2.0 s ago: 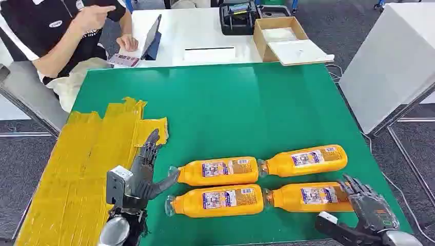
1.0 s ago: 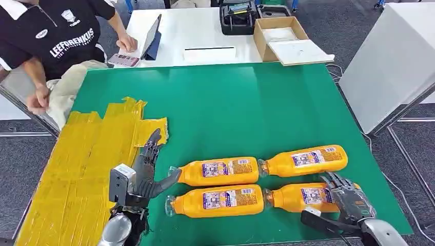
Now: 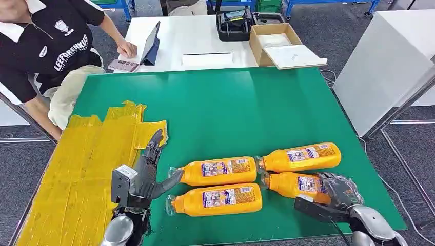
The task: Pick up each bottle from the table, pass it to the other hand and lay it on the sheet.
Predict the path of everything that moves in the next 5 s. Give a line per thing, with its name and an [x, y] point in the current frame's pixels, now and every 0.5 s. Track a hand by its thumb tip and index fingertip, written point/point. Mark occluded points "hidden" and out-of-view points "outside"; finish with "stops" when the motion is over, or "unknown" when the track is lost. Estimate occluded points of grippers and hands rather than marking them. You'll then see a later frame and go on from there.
orange juice bottle: [308, 188] [295, 190] [282, 192] [292, 157] [292, 135] [267, 127] [243, 125] [226, 132] [215, 146] [212, 152] [215, 152]
orange juice bottle: [216, 200] [206, 202] [195, 205] stops
left robot hand: [182, 171]/[162, 130] [183, 173]/[162, 131] [183, 175]/[162, 133] [181, 180]/[158, 139] [193, 180]/[170, 132] [221, 177]/[201, 115] [230, 175]/[210, 107] [232, 169]/[212, 98] [228, 163]/[206, 93] [227, 161]/[208, 96] [229, 161]/[215, 101]
right robot hand: [307, 203]/[317, 174] [298, 206]/[304, 176] [288, 209]/[291, 179] [293, 181]/[309, 147] [285, 159]/[311, 128] [254, 145]/[286, 122] [228, 142]/[261, 123] [209, 150]/[243, 132] [197, 168]/[228, 138] [197, 175]/[220, 137] [204, 175]/[219, 133]

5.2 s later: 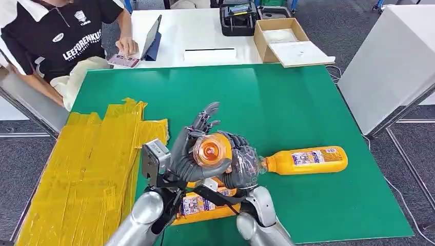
orange juice bottle: [216, 152] [218, 153] [220, 153] [247, 149] [279, 143] [298, 134] [308, 123] [298, 113] [259, 105] [225, 107] [207, 119]
left robot hand: [230, 160]/[218, 103] [230, 160]/[215, 99] [227, 158]/[211, 96] [223, 153]/[205, 96] [218, 147]/[198, 96] [214, 145]/[193, 97] [210, 146]/[189, 100] [208, 147]/[187, 101] [210, 147]/[190, 98] [213, 145]/[193, 96] [217, 143]/[197, 94]
right robot hand: [207, 175]/[219, 132] [217, 174]/[225, 133] [221, 173]/[232, 136] [243, 170]/[263, 133] [269, 167]/[300, 129] [284, 157]/[321, 122] [293, 142]/[332, 114] [285, 132]/[321, 106] [254, 129]/[280, 100] [228, 134]/[246, 100] [215, 149]/[228, 109]

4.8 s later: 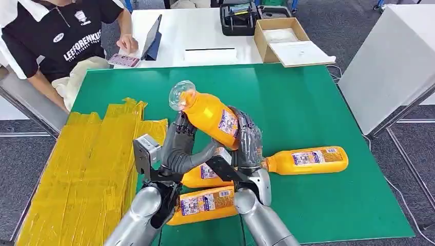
orange juice bottle: [209, 116] [204, 124] [196, 130] [191, 132] [182, 131] [170, 130] [126, 134] [121, 140] [116, 146] [111, 150] [106, 151]
left robot hand: [217, 142]/[194, 95] [217, 144]/[200, 93] [215, 143]/[196, 93] [211, 140]/[200, 103] [199, 137]/[193, 110] [181, 134]/[177, 111] [139, 132]/[133, 113] [136, 142]/[134, 120] [133, 152]/[136, 128] [129, 158]/[135, 133] [126, 159]/[130, 134]
right robot hand: [216, 145]/[230, 107] [212, 155]/[224, 112] [204, 158]/[213, 116] [201, 159]/[207, 118] [200, 160]/[212, 118] [198, 161]/[222, 119] [230, 169]/[274, 126] [261, 172]/[308, 136] [292, 175]/[342, 146] [311, 176]/[365, 150] [315, 174]/[370, 147]

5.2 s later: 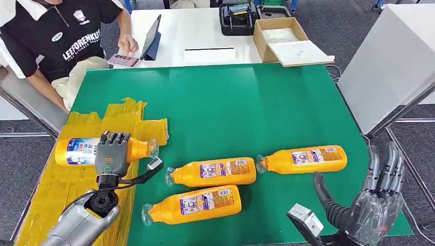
orange juice bottle: [104, 151] [117, 140] [121, 121] stops
orange juice bottle: [304, 160] [304, 160] [304, 160] [304, 160] [304, 160] [304, 160] [303, 160] [302, 157] [303, 157] [296, 144] [289, 122]
left robot hand: [124, 160]/[128, 134] [133, 148]/[129, 122] [154, 153]/[146, 118] [158, 148]/[143, 112] [159, 141]/[134, 106] [159, 137]/[129, 103] [158, 139]/[128, 105] [159, 135]/[129, 102] [159, 133]/[128, 102] [155, 136]/[123, 105] [152, 140]/[121, 109]
right robot hand: [317, 173]/[372, 146] [321, 173]/[379, 147] [323, 167]/[367, 135] [319, 166]/[350, 136] [313, 167]/[331, 140] [306, 168]/[316, 141] [299, 168]/[307, 139] [301, 166]/[303, 139] [306, 169]/[306, 142] [298, 156]/[303, 132] [286, 137]/[302, 113]

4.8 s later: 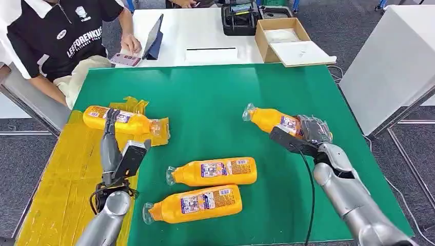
orange juice bottle: [287, 125] [292, 116] [286, 116] [263, 125] [247, 129] [241, 128] [226, 130] [204, 135] [183, 141] [171, 142] [167, 139]
left robot hand: [150, 141]/[118, 110] [156, 140]/[126, 108] [177, 146]/[151, 109] [198, 153]/[175, 109] [209, 158]/[186, 109] [214, 162]/[192, 110] [212, 161]/[190, 110] [207, 158]/[182, 108] [202, 154]/[175, 106] [196, 151]/[175, 109] [189, 148]/[179, 116]
right robot hand: [285, 138]/[298, 116] [286, 136]/[309, 109] [273, 134]/[307, 113] [249, 140]/[286, 121] [236, 145]/[269, 123] [232, 144]/[262, 120] [220, 148]/[245, 120] [204, 156]/[221, 123] [189, 165]/[197, 126] [182, 167]/[187, 126] [182, 164]/[186, 124]

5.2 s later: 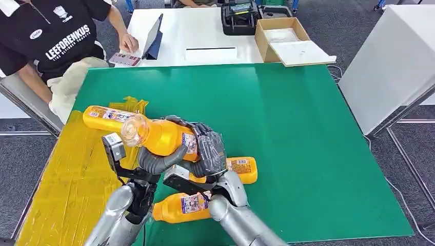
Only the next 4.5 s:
orange juice bottle: [165, 138] [166, 135] [164, 132] [160, 130] [131, 129] [103, 128] [100, 129] [114, 131] [116, 133] [117, 134]
left robot hand: [186, 147]/[181, 119] [188, 143]/[185, 116] [184, 140]/[184, 114] [171, 138]/[168, 110] [146, 139]/[143, 109] [120, 141]/[119, 107] [118, 142]/[119, 110] [131, 144]/[135, 116] [131, 144]/[136, 118] [129, 145]/[132, 119]
right robot hand: [182, 163]/[186, 123] [180, 161]/[194, 119] [181, 158]/[200, 108] [199, 155]/[236, 110] [230, 162]/[280, 121] [261, 170]/[324, 131] [273, 173]/[340, 135] [272, 173]/[336, 134] [272, 171]/[333, 131] [272, 169]/[331, 128]

